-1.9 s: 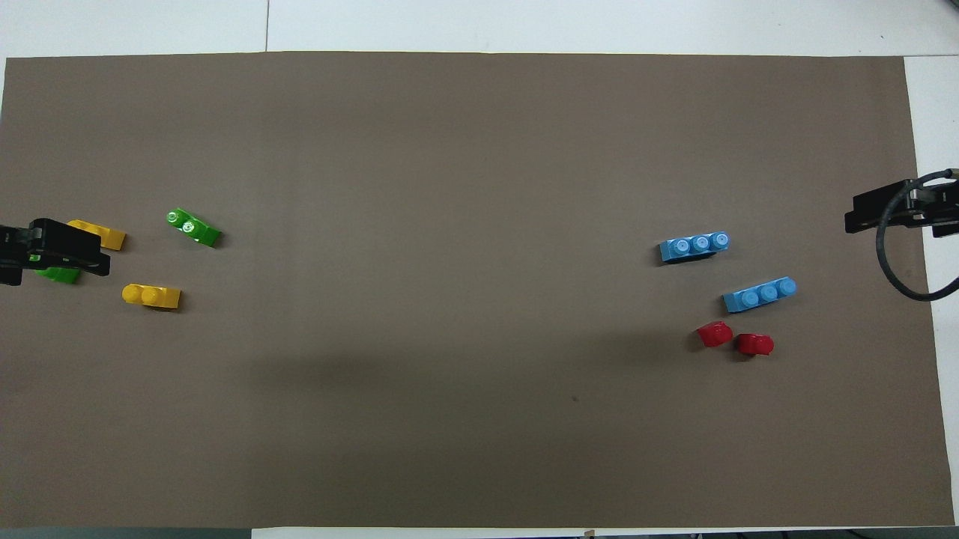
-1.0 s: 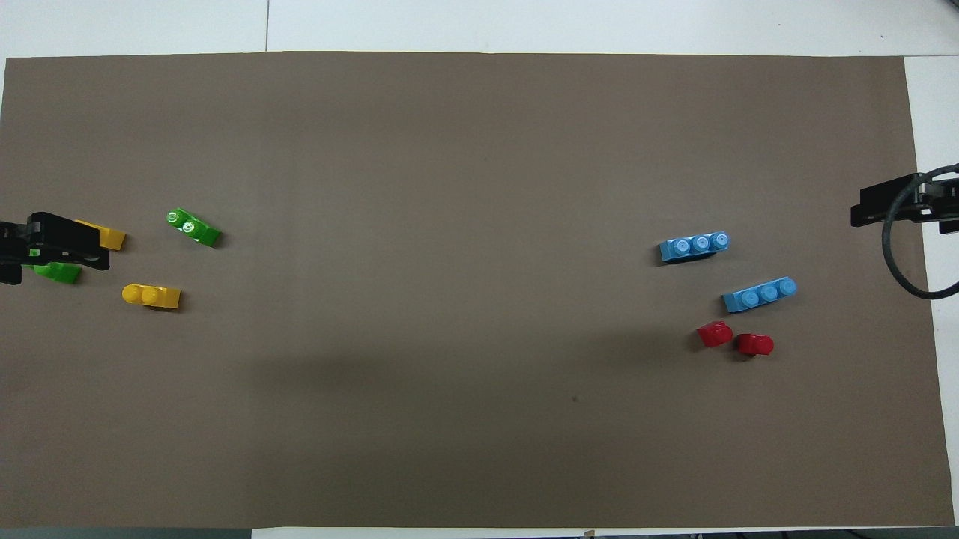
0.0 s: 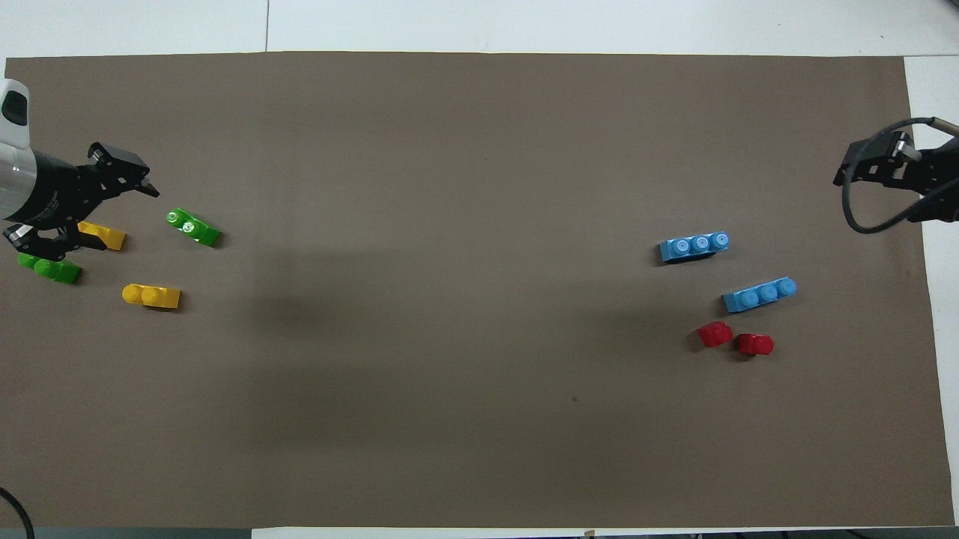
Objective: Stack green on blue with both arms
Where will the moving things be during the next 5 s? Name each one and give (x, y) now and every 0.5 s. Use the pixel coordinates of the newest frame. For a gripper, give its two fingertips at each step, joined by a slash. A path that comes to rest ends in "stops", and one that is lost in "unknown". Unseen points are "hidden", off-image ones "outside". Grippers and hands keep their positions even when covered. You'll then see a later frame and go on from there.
green brick: (193, 228) (193, 228) (193, 228) (193, 228) (193, 228) (193, 228) (193, 226) (180, 226) (194, 226) (250, 232) (288, 246)
long blue brick: (694, 247) (694, 247) (694, 247) (694, 247) (694, 247) (694, 247) (694, 247) (694, 247) (694, 247) (679, 244) (642, 237)
robot's left gripper: (148, 189)/(101, 239) (165, 176)/(132, 226) (178, 182)/(149, 230) (191, 194)/(162, 239) (192, 197)/(165, 242) (191, 201)/(170, 236) (188, 210)/(178, 226) (175, 206)/(165, 224) (178, 212)/(170, 234) (261, 219)/(259, 243) (329, 251)/(329, 275)
robot's right gripper: (908, 211)/(839, 175) (824, 224)/(792, 163) (785, 229)/(773, 167) (758, 241)/(748, 183) (744, 248)/(730, 193) (722, 243)/(709, 190) (718, 252)/(705, 201) (716, 256)/(703, 206) (710, 253)/(702, 216) (717, 253)/(711, 221) (713, 246)/(709, 228)

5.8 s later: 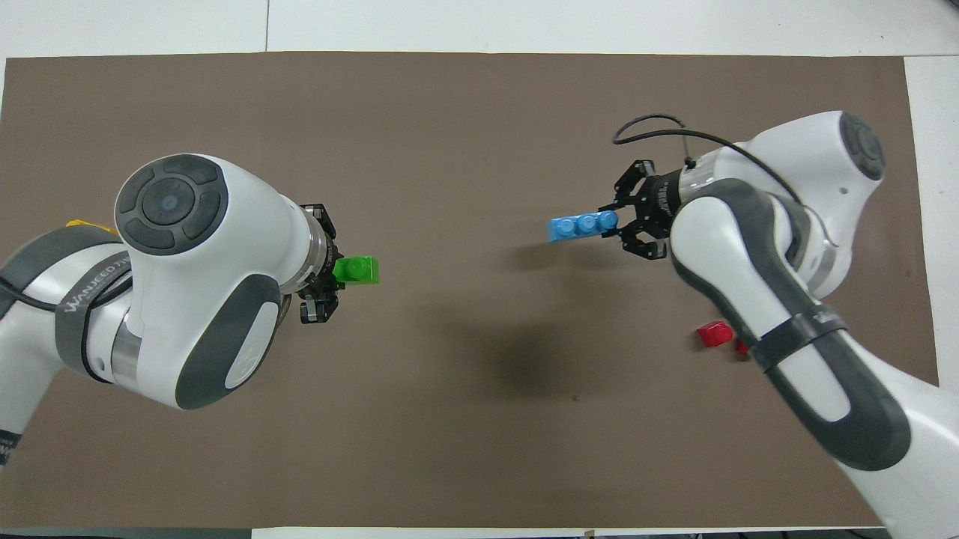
green brick: (348, 269) (351, 267) (373, 269) (403, 273) (420, 271) (433, 268) (443, 267) (447, 266) hidden hidden (451, 265)
long blue brick: (583, 226) (499, 242) (466, 261) (456, 274) stops
robot's left gripper: (334, 258)/(335, 282) (334, 258)/(335, 282) (362, 261)/(367, 283) (385, 266)/(390, 288) (402, 263)/(408, 283) (419, 260)/(424, 280) (428, 260)/(432, 280) (430, 260)/(434, 280) (430, 259)/(433, 279) (431, 258)/(433, 278) (430, 243)/(433, 290)
robot's right gripper: (606, 233)/(603, 212) (513, 252)/(512, 231) (483, 272)/(484, 252) (477, 285)/(478, 265) (478, 284)/(479, 265) (478, 283)/(479, 264) stops

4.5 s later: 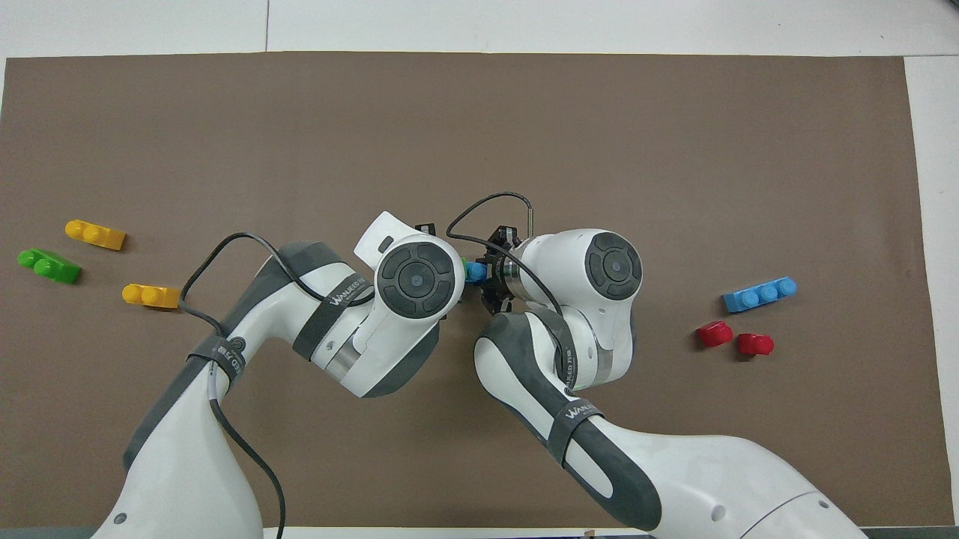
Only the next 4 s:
robot's left gripper: (431, 258)/(433, 278) (430, 243)/(433, 290) (399, 224)/(402, 279) (347, 214)/(346, 273) (266, 207)/(242, 264) (207, 207)/(149, 244) (149, 221)/(75, 237) (135, 242)/(57, 254) (127, 246)/(47, 250)
robot's right gripper: (479, 281)/(480, 262) (483, 279)/(484, 259) (495, 287)/(500, 240) (533, 274)/(535, 222) (645, 252)/(621, 198) (766, 224)/(710, 188) (857, 238)/(777, 228) (895, 233)/(811, 228) outside/(874, 210)

